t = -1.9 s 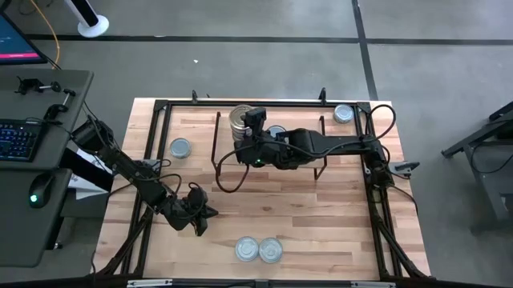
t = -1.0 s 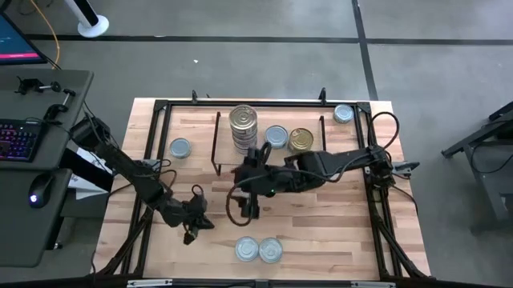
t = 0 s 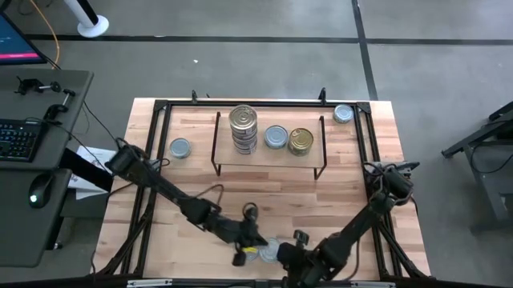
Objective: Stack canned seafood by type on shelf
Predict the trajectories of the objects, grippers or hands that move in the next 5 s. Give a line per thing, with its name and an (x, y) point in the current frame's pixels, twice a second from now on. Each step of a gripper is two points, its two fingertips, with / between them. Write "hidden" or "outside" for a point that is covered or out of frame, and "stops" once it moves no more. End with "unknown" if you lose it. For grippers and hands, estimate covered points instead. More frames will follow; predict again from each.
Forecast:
green-label tuna can: (271, 250) (270, 250) (269, 245) (268, 232) (266, 222) (266, 222) (266, 222) (266, 222) (263, 222) (258, 223) (252, 224)
robot's left gripper: (267, 245)/(267, 245) (272, 247)/(272, 247) (263, 239)/(263, 239) (254, 217)/(254, 217) (258, 218)/(258, 218) (258, 217)/(258, 217) (257, 220)/(257, 220) (258, 219)/(258, 219) (253, 219)/(253, 219) (252, 218)/(252, 218) (236, 205)/(236, 205)
robot's right gripper: (278, 260)/(279, 259) (271, 255)/(271, 255) (276, 233)/(276, 233) (273, 218)/(273, 218) (293, 230)/(293, 230) (279, 220)/(279, 220) (280, 217)/(280, 217) (279, 217)/(279, 217) (273, 223)/(273, 223) (266, 224)/(266, 224) (265, 217)/(265, 217)

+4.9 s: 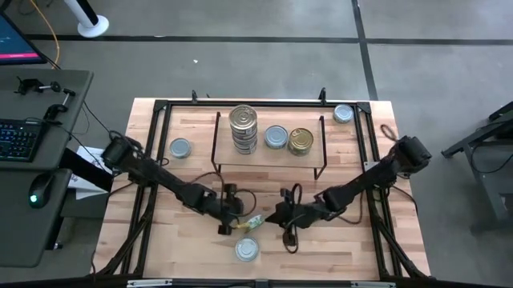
green-label tuna can: (253, 224) (248, 226) (249, 226) (249, 226) (249, 227) (248, 230) hidden hidden (274, 131) stops
robot's left gripper: (243, 212)/(243, 212) (217, 205)/(217, 205) (213, 209)/(213, 209) (215, 207)/(215, 207) (221, 202)/(221, 202) (223, 197)/(223, 197) stops
robot's right gripper: (265, 220)/(265, 220) (259, 217)/(258, 209) (261, 228)/(255, 211) (257, 227)/(251, 212) (255, 231)/(249, 217) (256, 229)/(252, 223) (273, 178)/(272, 172) (280, 139)/(280, 133) (279, 134)/(278, 126) stops

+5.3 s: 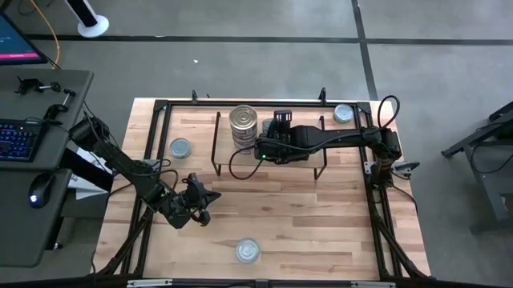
short silver can: (180, 148) (180, 148) (180, 148) (180, 148) (180, 148) (180, 148) (181, 148) (181, 149) (181, 154) (180, 161) (178, 173)
robot's left gripper: (221, 195)/(221, 195) (221, 195)/(221, 195) (221, 195)/(221, 195) (221, 197)/(221, 197) (208, 185)/(208, 185) (182, 165)/(182, 165) (182, 155)/(182, 155) (184, 150)/(184, 150) (186, 156)/(186, 156) (184, 167)/(184, 167) (183, 181)/(183, 181)
robot's right gripper: (275, 136)/(275, 128) (275, 137)/(275, 129) (272, 146)/(272, 134) (275, 153)/(273, 138) (272, 197)/(272, 181) (294, 236)/(294, 233) (284, 238)/(284, 238) (284, 239)/(284, 239) (286, 244)/(286, 244) stops

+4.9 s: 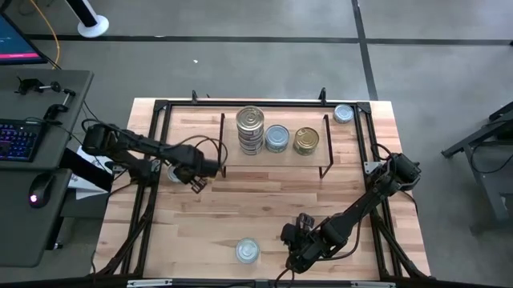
short silver can: (178, 173) hidden hidden hidden hidden (227, 218) (254, 222) (260, 224) stops
robot's left gripper: (184, 178)/(184, 178) (184, 194)/(184, 194) (217, 225)/(217, 225) (200, 197)/(200, 197) (183, 198)/(183, 198) (214, 214)/(214, 214) (256, 224)/(256, 224) (255, 230)/(255, 230) (256, 224)/(256, 224) stops
robot's right gripper: (286, 243)/(286, 243) (286, 243)/(286, 243) (290, 251)/(290, 251) (282, 244)/(282, 244) (281, 242)/(281, 242) (308, 245)/(308, 245) (309, 241)/(309, 241) (279, 241)/(279, 241) (278, 220)/(278, 220) (279, 219)/(279, 219) (274, 220)/(274, 220)

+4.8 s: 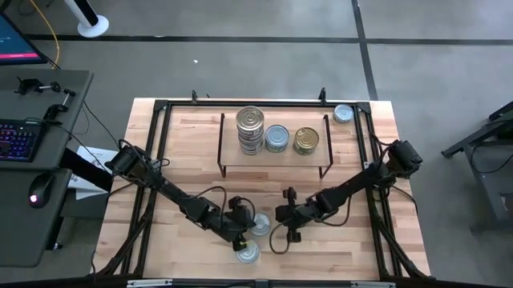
short silver can: (259, 225) (260, 226) (259, 229) (258, 232) (255, 231) (254, 231) (253, 230) (252, 230) (252, 231) (250, 233) (248, 236)
robot's left gripper: (255, 225)/(255, 225) (256, 227)/(256, 227) (254, 227)/(254, 227) (252, 231)/(252, 231) (248, 227)/(248, 227) (247, 228)/(247, 228) (244, 224)/(244, 224) (243, 227)/(243, 227) (244, 233)/(244, 233) (246, 233)/(246, 233) (241, 236)/(241, 236)
robot's right gripper: (276, 220)/(276, 220) (272, 224)/(272, 224) (270, 227)/(270, 227) (265, 234)/(265, 234) (271, 232)/(271, 232) (269, 232)/(269, 232) (266, 235)/(266, 235) (269, 226)/(269, 226) (268, 224)/(268, 224) (266, 228)/(266, 228) (257, 238)/(257, 238)

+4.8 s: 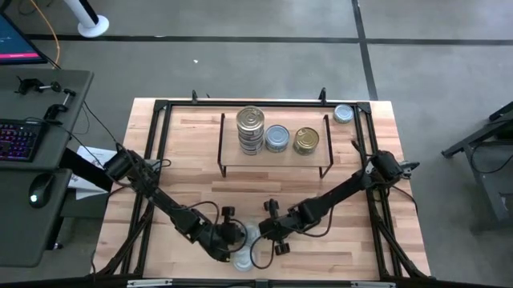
short silver can: (249, 235) (247, 236) (244, 238) (243, 238) (245, 237) (247, 236) hidden hidden hidden (293, 147) (283, 141)
robot's left gripper: (243, 235)/(243, 235) (240, 235)/(240, 235) (240, 234)/(240, 234) (241, 233)/(241, 233) (223, 216)/(223, 216) (215, 217)/(215, 217) (217, 217)/(217, 217) (217, 217)/(217, 217) (223, 207)/(223, 207) (243, 219)/(243, 219) (244, 219)/(244, 219)
robot's right gripper: (262, 231)/(262, 231) (253, 236)/(253, 236) (247, 234)/(247, 234) (246, 231)/(246, 231) (243, 229)/(243, 229) (256, 239)/(250, 226) (255, 241)/(246, 228) (253, 241)/(246, 230) (254, 215)/(251, 208) (292, 154)/(293, 147) (281, 144)/(280, 138)

